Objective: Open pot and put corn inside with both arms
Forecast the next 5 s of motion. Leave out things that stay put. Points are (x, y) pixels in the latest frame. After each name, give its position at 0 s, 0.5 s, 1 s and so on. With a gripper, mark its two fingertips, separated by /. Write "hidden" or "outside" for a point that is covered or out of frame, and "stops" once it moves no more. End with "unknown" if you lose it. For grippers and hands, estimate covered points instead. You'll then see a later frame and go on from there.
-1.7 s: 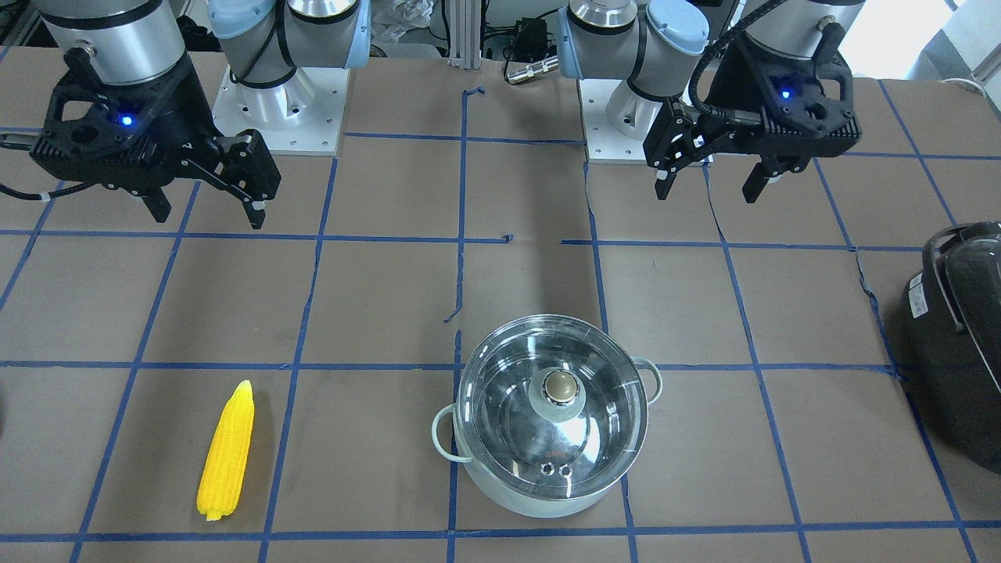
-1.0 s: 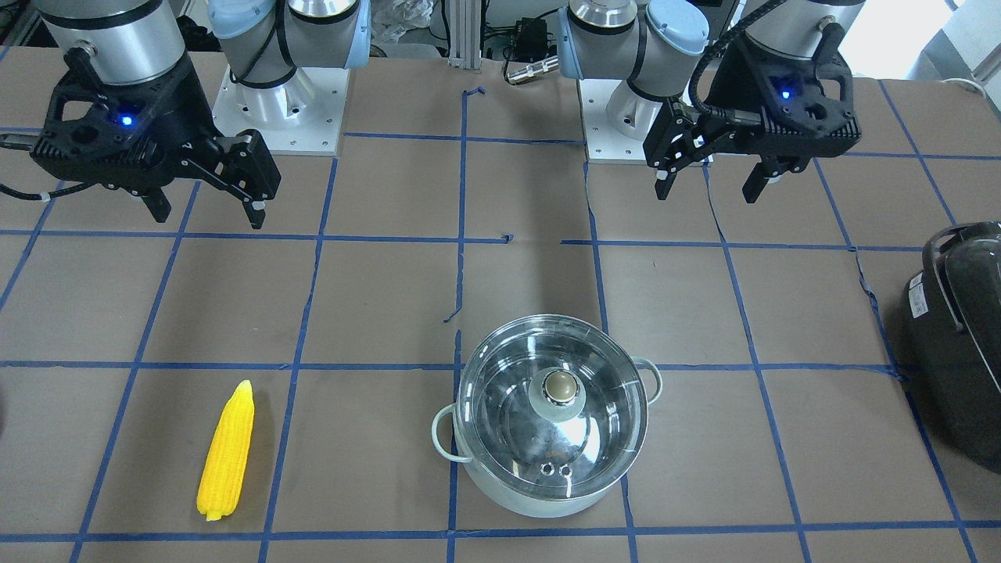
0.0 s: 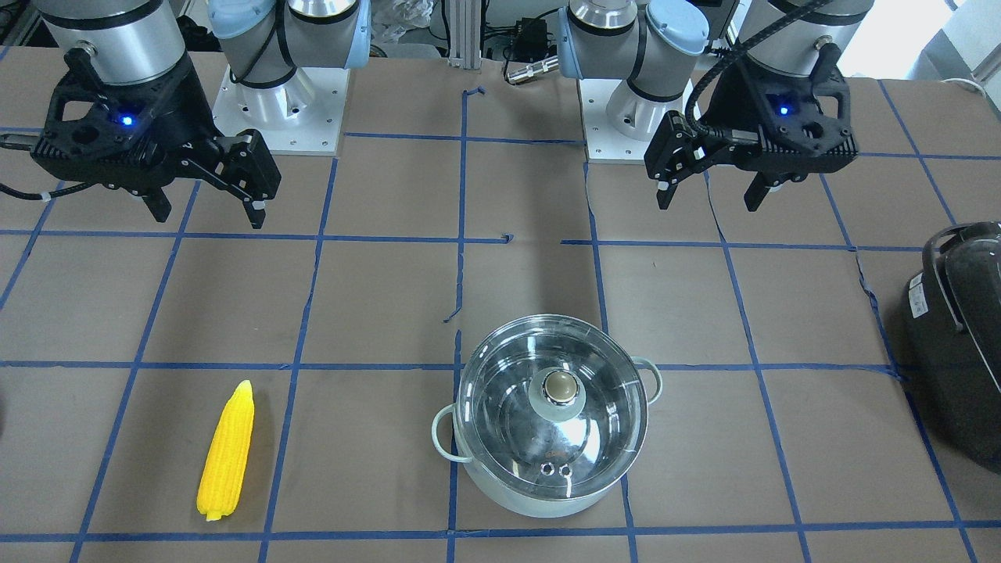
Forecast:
robot's left gripper: (743, 207)/(663, 206) (723, 208)/(643, 207) (715, 212)/(636, 212) (703, 239)/(623, 239) (651, 306)/(574, 308) (606, 359)/(535, 365) (594, 378)/(523, 383) (591, 379)/(523, 385) (586, 385)/(524, 389) stops

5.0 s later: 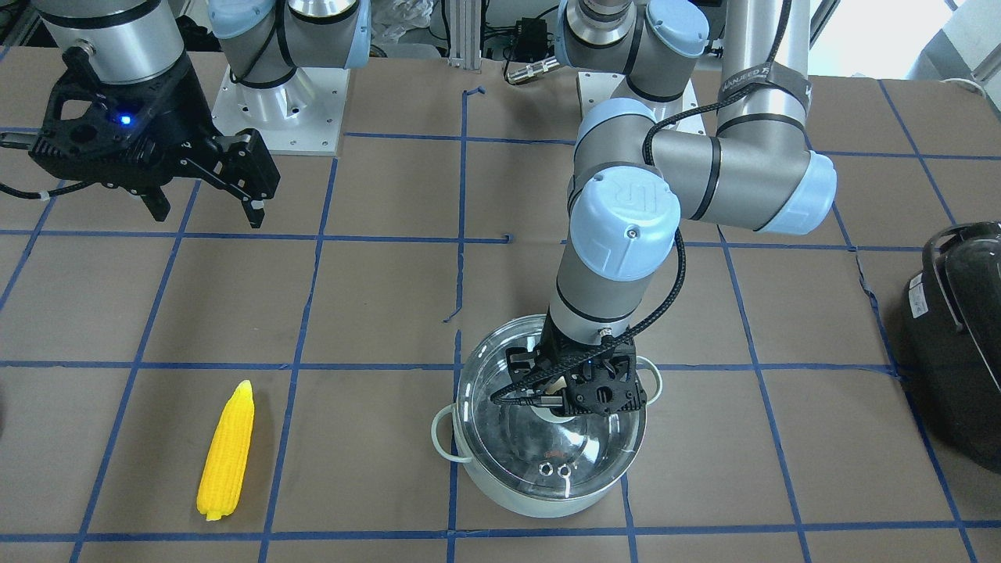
yellow corn cob: (227, 450) (227, 450) (227, 450) (227, 450) (227, 450) (227, 450) (227, 450) (236, 450) (268, 447) (301, 445) (350, 439)
glass pot lid: (552, 404) (571, 403) (589, 402) (651, 400) (761, 397) (806, 393) (790, 388) (776, 383) (772, 378) (768, 372) (764, 368)
robot's left gripper: (580, 392)/(530, 396) (574, 393)/(538, 396) (604, 385)/(565, 389) (758, 387)/(718, 391) (852, 381)/(818, 383) (828, 390)/(798, 392) (809, 384)/(781, 385) (799, 377)/(771, 379) (792, 370)/(765, 372) (786, 363)/(759, 365) (788, 360)/(761, 363)
robot's right gripper: (259, 226)/(173, 221) (260, 227)/(174, 221) (257, 229)/(171, 223) (231, 266)/(145, 262) (233, 368)/(158, 365) (255, 432)/(188, 430) (263, 451)/(203, 450) (251, 455)/(221, 455) (219, 453)/(195, 453) (254, 434)/(226, 434) (399, 426)/(371, 427)

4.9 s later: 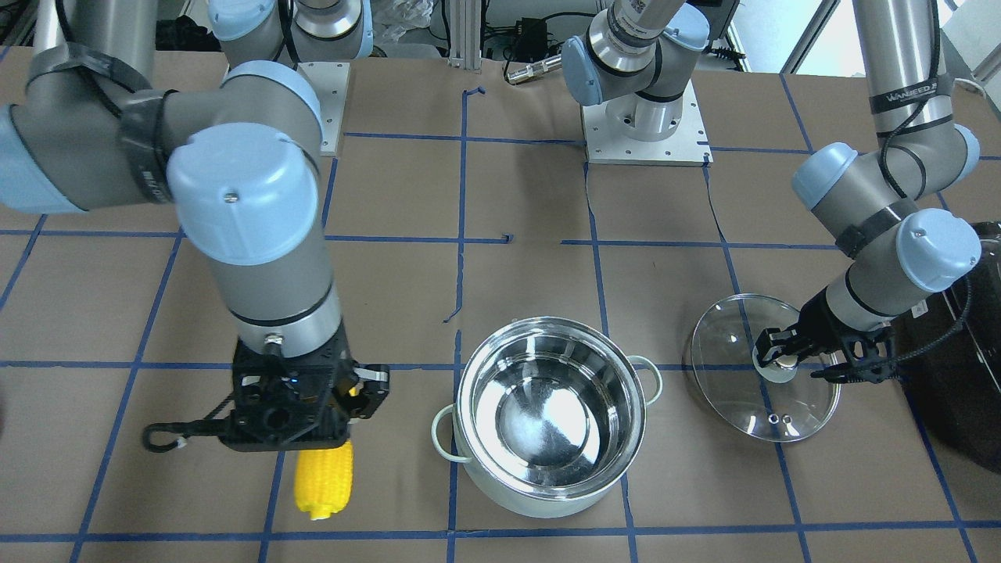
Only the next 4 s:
yellow corn cob: (327, 443) (450, 424) (568, 407) (568, 410) (565, 413) (562, 415) stops
robot's left gripper: (787, 361)/(760, 363) (795, 359)/(760, 363) (825, 332)/(772, 338) (845, 268)/(778, 271) (813, 218)/(740, 220) (784, 203)/(709, 204) (739, 197)/(661, 199) (730, 210)/(649, 212) (733, 221)/(651, 222)
robot's right gripper: (367, 428)/(338, 430) (525, 407)/(500, 410) (577, 396)/(555, 399) (579, 403)/(555, 406) (587, 371)/(526, 380) (500, 299)/(421, 302) (357, 230)/(277, 224) (289, 233)/(204, 225) (280, 238)/(194, 230)

